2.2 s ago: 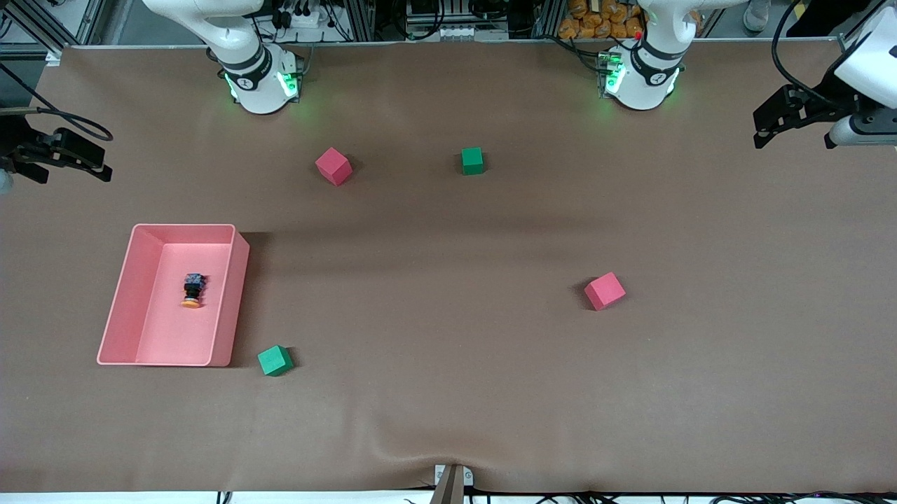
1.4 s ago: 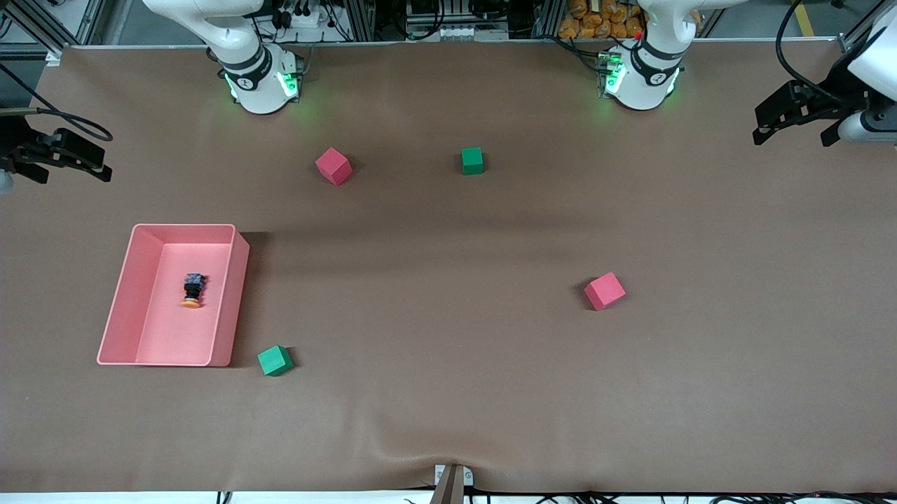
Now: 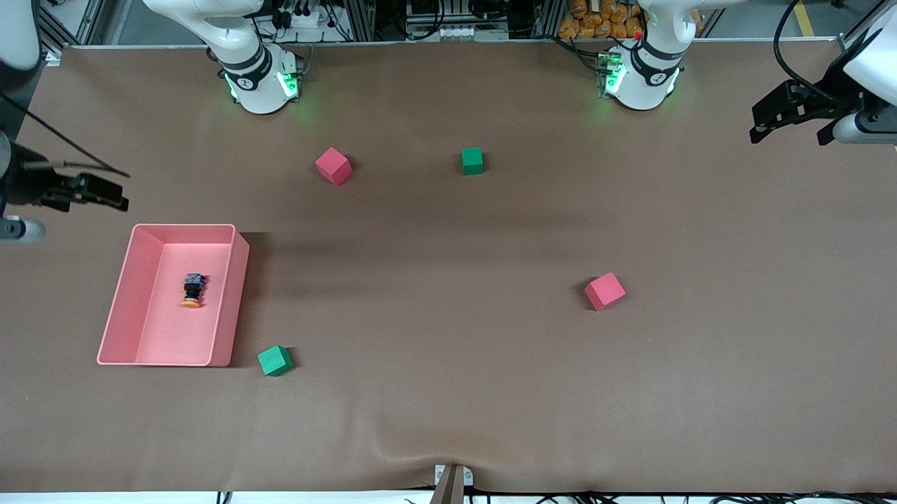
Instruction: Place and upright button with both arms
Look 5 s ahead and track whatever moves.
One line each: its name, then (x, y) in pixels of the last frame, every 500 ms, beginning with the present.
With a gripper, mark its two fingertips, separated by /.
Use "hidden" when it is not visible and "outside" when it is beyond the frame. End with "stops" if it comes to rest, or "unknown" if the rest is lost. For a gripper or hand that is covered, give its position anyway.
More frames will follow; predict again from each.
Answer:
black button with orange cap: (193, 290) (193, 290) (193, 290) (193, 290) (193, 290) (193, 290) (193, 290) (187, 291) (185, 291) (300, 291) (435, 276)
robot's right gripper: (71, 206)/(125, 206) (105, 250)/(147, 251) (146, 284)/(184, 280) (154, 296)/(189, 292) (165, 294)/(199, 291) (173, 292)/(206, 290) (177, 292)/(203, 290) (180, 292)/(195, 290) (170, 291)/(186, 290) (288, 291)/(306, 291) (431, 281)/(449, 281)

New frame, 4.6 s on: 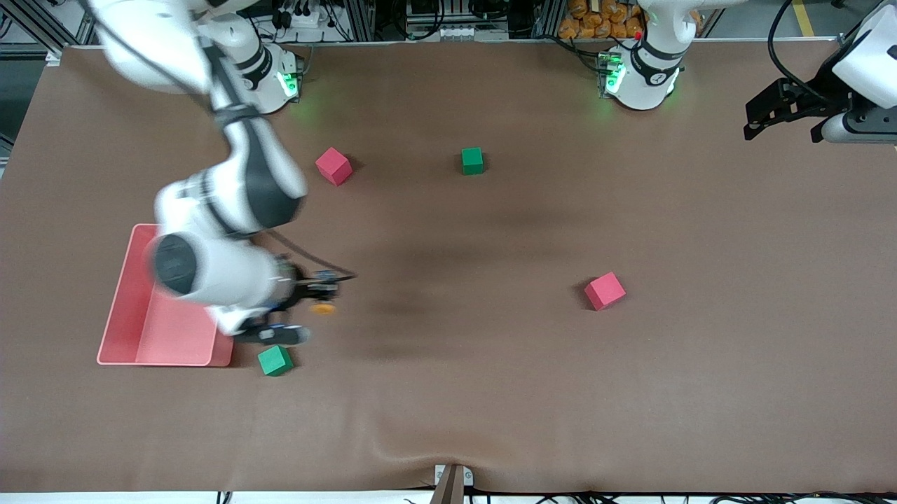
black button with orange cap: (325, 291) (459, 273) (471, 269) (472, 269) (474, 270) (475, 270) hidden hidden hidden hidden hidden
robot's left gripper: (749, 136)/(811, 137) (748, 136)/(810, 137) (742, 139)/(803, 141) (645, 182)/(698, 188) (521, 222)/(565, 225) (472, 247)/(511, 250) (462, 260)/(499, 262) (462, 260)/(497, 262) (465, 262)/(494, 263) (468, 262)/(488, 264) (459, 262)/(475, 261)
robot's right gripper: (316, 292)/(334, 292) (445, 277)/(463, 276) (458, 271)/(474, 270) (466, 269)/(488, 268) (421, 276)/(462, 279) (251, 303)/(296, 307) (114, 270)/(166, 278) (45, 191)/(100, 199) (11, 184)/(68, 187) (23, 179)/(79, 180) (25, 174)/(85, 175)

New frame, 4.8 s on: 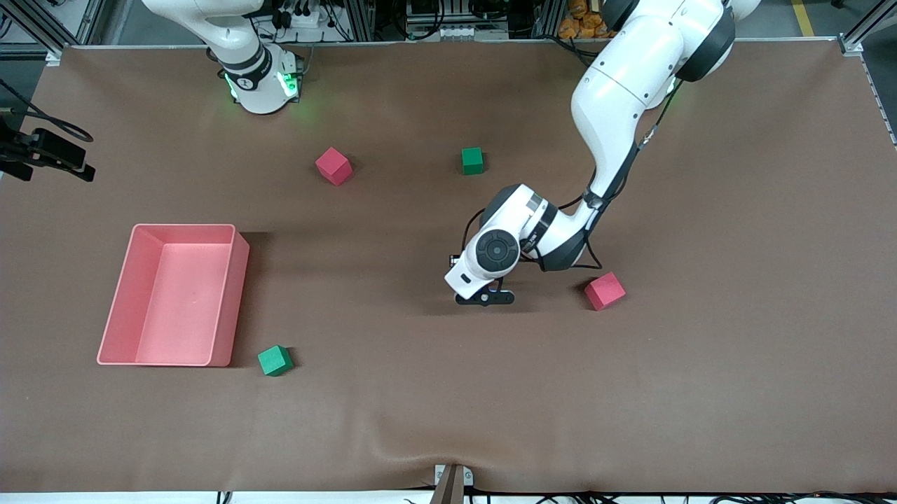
robot's left gripper: (468, 264)/(484, 264) (437, 258)/(453, 255) (412, 245)/(428, 241) (405, 248)/(421, 245) (406, 256)/(421, 254) (389, 237)/(423, 230) (362, 189)/(400, 177) (430, 168)/(478, 149) (563, 178)/(614, 155) (736, 172)/(792, 156) (764, 155)/(821, 141)
robot's right gripper: (33, 175)/(91, 175) (23, 173)/(83, 175) (24, 174)/(84, 175) (24, 174)/(84, 175) (24, 173)/(84, 175) (42, 177)/(102, 175) stops

